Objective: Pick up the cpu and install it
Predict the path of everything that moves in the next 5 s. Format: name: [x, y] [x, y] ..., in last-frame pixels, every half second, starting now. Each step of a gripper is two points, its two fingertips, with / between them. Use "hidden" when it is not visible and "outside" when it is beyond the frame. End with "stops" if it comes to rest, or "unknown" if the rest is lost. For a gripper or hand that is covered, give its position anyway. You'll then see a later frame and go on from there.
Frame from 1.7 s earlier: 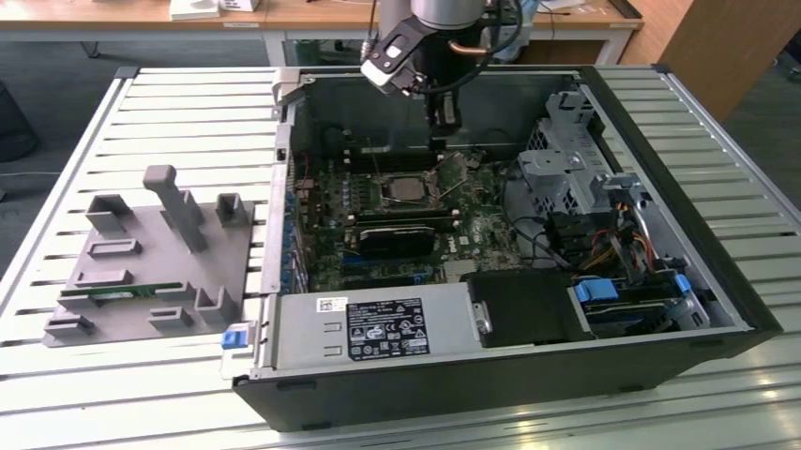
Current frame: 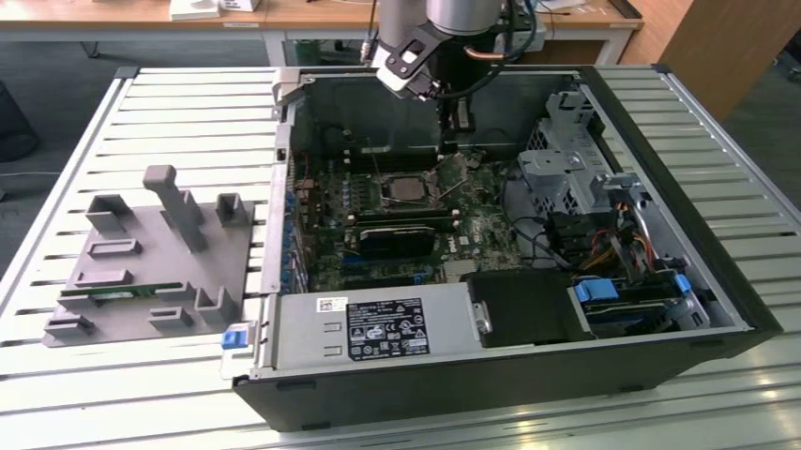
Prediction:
gripper: [447, 158]/[447, 158] [450, 160]/[450, 160] [457, 161]/[457, 161] [460, 162]/[460, 162] [461, 164]/[461, 163] [466, 164]/[465, 164] [469, 164]/[469, 164] [473, 164]/[473, 164] [476, 165]/[476, 165] stops

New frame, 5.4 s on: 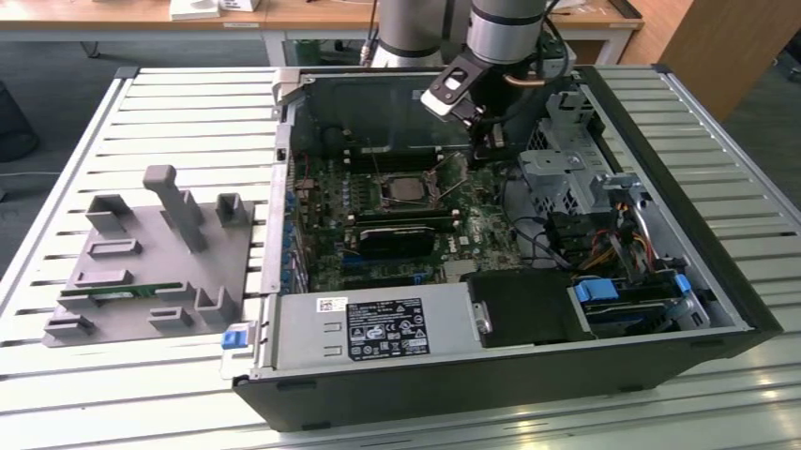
metal CPU socket retention bracket: [448, 176] [447, 176] [446, 175] [443, 175] [441, 174] [439, 174] [437, 173] [435, 172] [432, 172] [427, 174] [425, 174]
gripper: [476, 172]/[476, 172] [472, 172]/[472, 172] [468, 172]/[468, 172] [462, 173]/[462, 172] [458, 173]/[458, 173] [453, 173]/[453, 173] [451, 173]/[451, 173] [447, 174]/[447, 173] [439, 176]/[439, 175] [431, 178]/[431, 178] [426, 180]/[426, 180]

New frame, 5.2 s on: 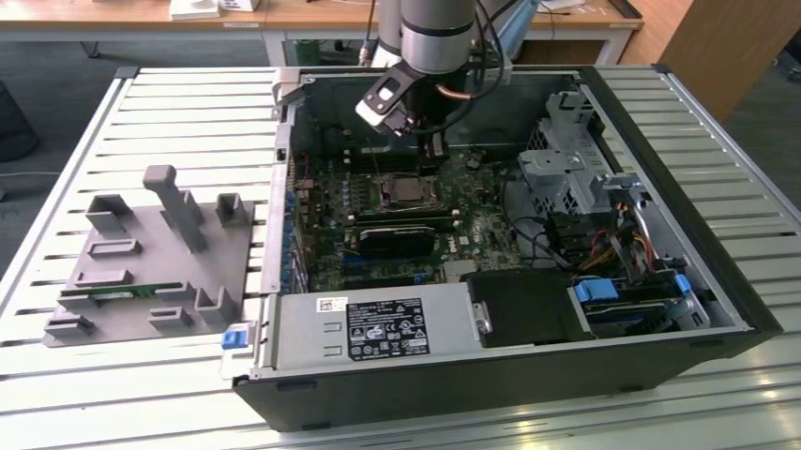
metal CPU socket retention bracket: [424, 174] [423, 175] [422, 175] [419, 176] [416, 178] [412, 181] [409, 184] stops
gripper: [426, 180]/[426, 180] [425, 181]/[425, 181] [421, 182]/[421, 182] [416, 186]/[415, 185] [411, 188]/[411, 188] [401, 190]/[401, 190] [395, 191]/[394, 191] stops

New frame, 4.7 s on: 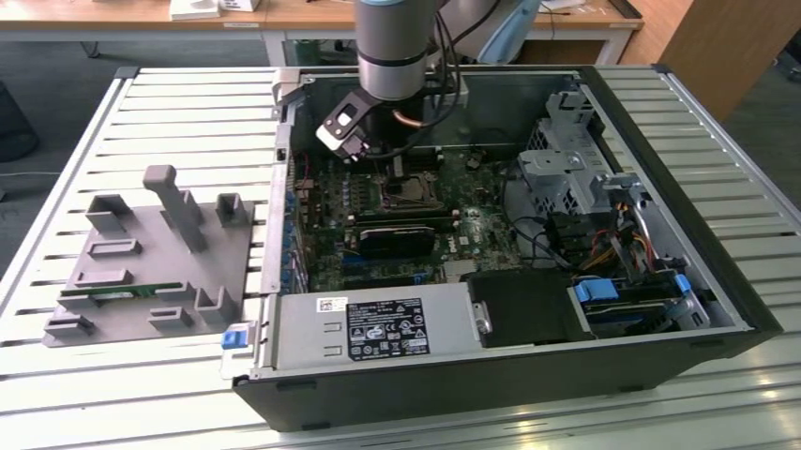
gripper: [393, 198]/[393, 197] [394, 195]/[394, 195] [395, 193]/[395, 192] [402, 192]/[401, 192] [407, 192]/[407, 192] stops

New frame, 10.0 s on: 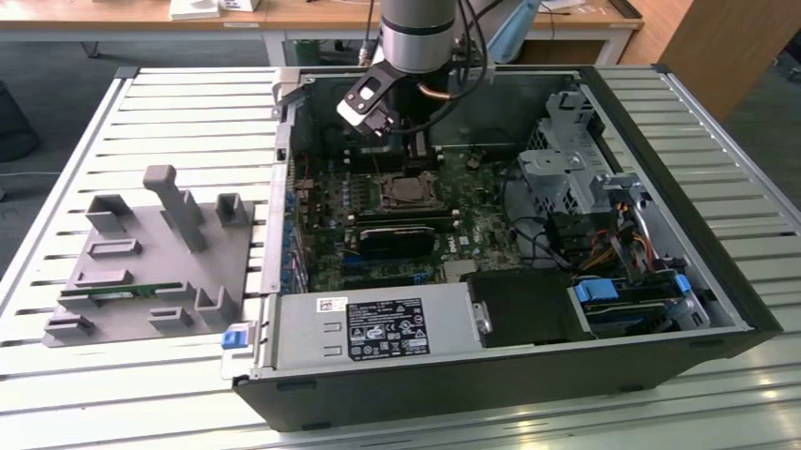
gripper: [412, 181]/[412, 180] [412, 179]/[412, 179] [412, 178]/[412, 178] [412, 178]/[412, 177] [412, 177]/[412, 176] [412, 176]/[412, 175] [413, 172]/[413, 172] [413, 166]/[413, 166] [414, 159]/[414, 159] stops

